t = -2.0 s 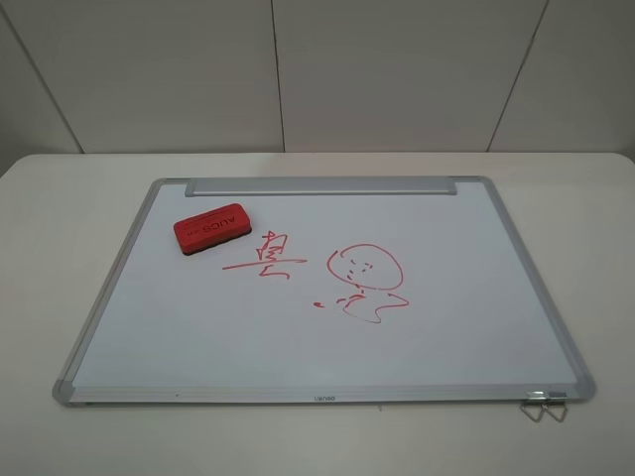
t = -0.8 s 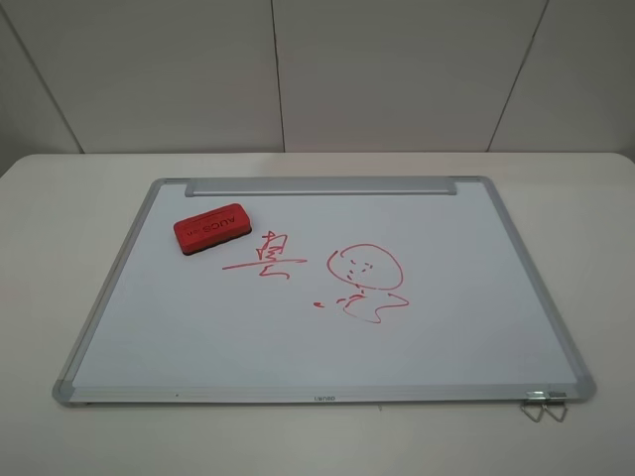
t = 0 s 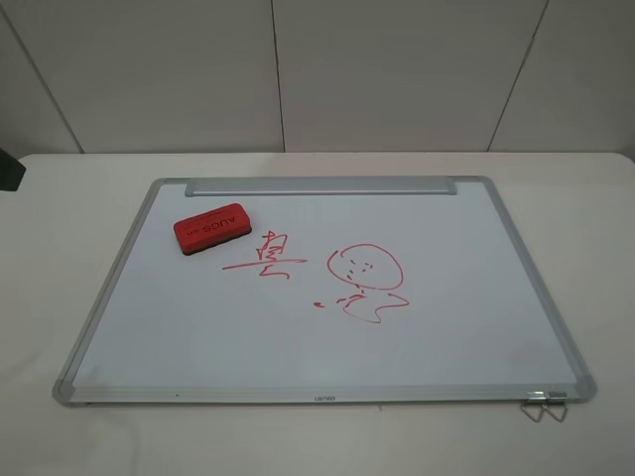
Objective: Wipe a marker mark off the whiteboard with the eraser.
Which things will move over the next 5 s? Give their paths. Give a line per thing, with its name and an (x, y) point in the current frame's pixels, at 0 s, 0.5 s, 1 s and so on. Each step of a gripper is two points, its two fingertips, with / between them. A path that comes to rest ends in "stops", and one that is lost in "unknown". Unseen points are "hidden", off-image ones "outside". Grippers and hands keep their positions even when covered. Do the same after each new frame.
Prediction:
red whiteboard eraser: (212, 229) (212, 229) (212, 229) (212, 229) (212, 229) (212, 229) (212, 229) (212, 229) (211, 229) (220, 216) (263, 235)
black robot gripper: (18, 189)/(2, 181) (151, 163)/(133, 149) (192, 192)/(174, 175) (222, 215)/(205, 195) (227, 224)/(209, 202) (227, 235)/(211, 208) (231, 233)/(214, 207) (231, 242)/(213, 213) (229, 239)/(215, 216) (241, 216)/(220, 201) (288, 234)/(252, 223)

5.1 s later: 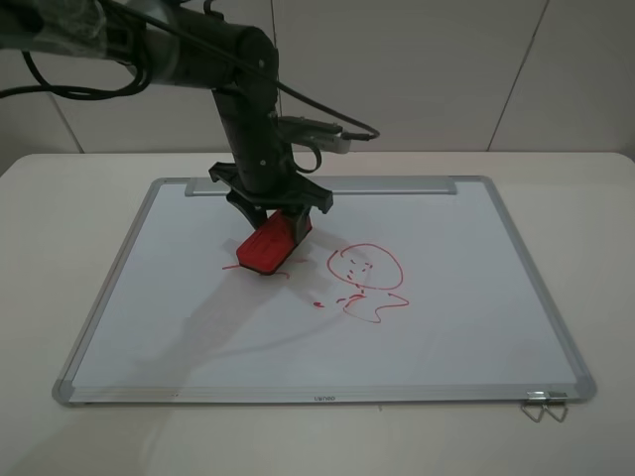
red whiteboard eraser: (274, 241) (285, 255) (278, 258) (232, 236) (216, 231) (243, 247) (259, 258) (239, 271) (216, 283) (162, 309) (154, 309)
black robot gripper: (300, 240)/(261, 229) (311, 255)/(271, 244) (304, 259)/(263, 247) (257, 237)/(219, 225) (241, 232)/(205, 218) (267, 250)/(233, 233) (284, 263)/(249, 243) (266, 272)/(226, 256) (244, 282)/(201, 269) (191, 300)/(143, 295) (182, 299)/(134, 297)

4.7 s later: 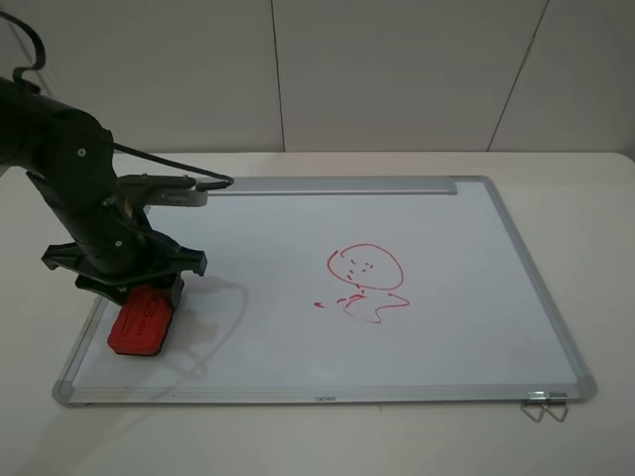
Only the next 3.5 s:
red whiteboard eraser: (146, 315) (158, 306) (161, 308) stops
black robot gripper: (175, 306)/(125, 302) (183, 293)/(135, 291) (126, 230)/(56, 231) (85, 184)/(0, 188) outside outside outside outside

